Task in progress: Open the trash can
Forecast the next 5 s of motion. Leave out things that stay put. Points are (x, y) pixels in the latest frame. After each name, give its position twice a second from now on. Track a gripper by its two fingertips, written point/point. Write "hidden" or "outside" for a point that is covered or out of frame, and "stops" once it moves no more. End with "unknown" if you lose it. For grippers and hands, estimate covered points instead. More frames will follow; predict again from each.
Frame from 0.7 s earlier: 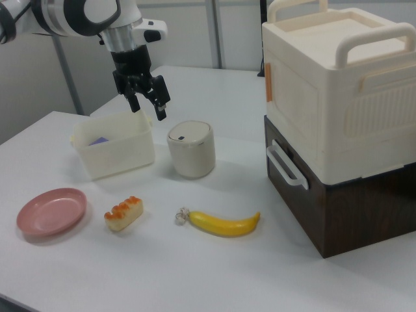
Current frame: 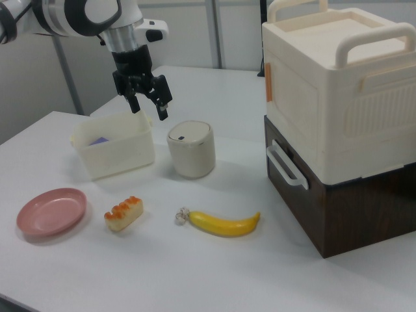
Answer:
gripper: (164, 118)/(139, 112) (163, 118)/(137, 113) (163, 121)/(137, 115) (163, 121)/(137, 115) (161, 122)/(136, 117) (166, 116)/(158, 115) (182, 113)/(182, 113) (184, 131)/(184, 131) (186, 131)/(186, 131) (185, 136)/(185, 136) (186, 129)/(186, 129)

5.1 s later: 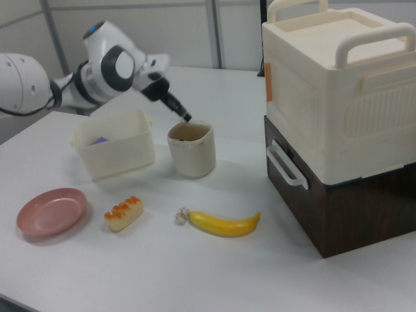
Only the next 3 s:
gripper: (189, 120)/(189, 120) (207, 94)/(207, 94) (155, 126)/(155, 126) (151, 124)/(146, 124) (157, 120)/(134, 116) (162, 113)/(134, 108) (157, 120)/(130, 113)

